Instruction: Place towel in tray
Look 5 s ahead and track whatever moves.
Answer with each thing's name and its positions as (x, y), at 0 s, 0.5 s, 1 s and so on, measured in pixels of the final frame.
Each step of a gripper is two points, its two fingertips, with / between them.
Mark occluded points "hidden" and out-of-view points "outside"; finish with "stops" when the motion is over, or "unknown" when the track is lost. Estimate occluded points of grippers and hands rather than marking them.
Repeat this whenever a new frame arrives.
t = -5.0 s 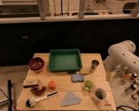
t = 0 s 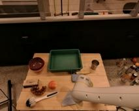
robot's right gripper: (78, 107)/(70, 90) (77, 109)/(69, 92) (77, 110)/(69, 93) (78, 110)/(70, 94) (78, 110)/(70, 94) (78, 110)/(70, 94) (76, 109)/(68, 93) (75, 106)/(67, 92) (72, 101)/(68, 95) (70, 98)/(70, 97) (72, 96)/(71, 95)

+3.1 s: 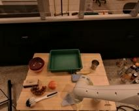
gray towel: (71, 100) (70, 100) (69, 99) (70, 98) (71, 97) (70, 93) (70, 90) (70, 87) (70, 83) (70, 80) (69, 77)
robot's right gripper: (76, 108)/(68, 93) (74, 105)/(67, 92) (71, 100)/(69, 95) (71, 98)/(70, 97) (72, 96)/(71, 95) (72, 95)/(72, 94) (73, 89)/(72, 88) (73, 84)/(72, 83) (72, 80)/(72, 79) (71, 76)/(70, 75) (71, 73)/(70, 72)

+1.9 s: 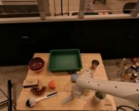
gray towel: (71, 97) (70, 94) (70, 91) (70, 87) (70, 84) (70, 81) (69, 77) (69, 74) (69, 71) (69, 67) (69, 64)
robot's right gripper: (72, 96)/(71, 95) (72, 95)/(72, 94) (73, 91)/(72, 90) (73, 85)/(72, 84) (73, 81)/(72, 80) (72, 77)/(71, 76) (70, 74)/(70, 73) (71, 69)/(70, 69) (70, 66)/(70, 66) (69, 64)/(69, 63) (69, 63)/(68, 63)

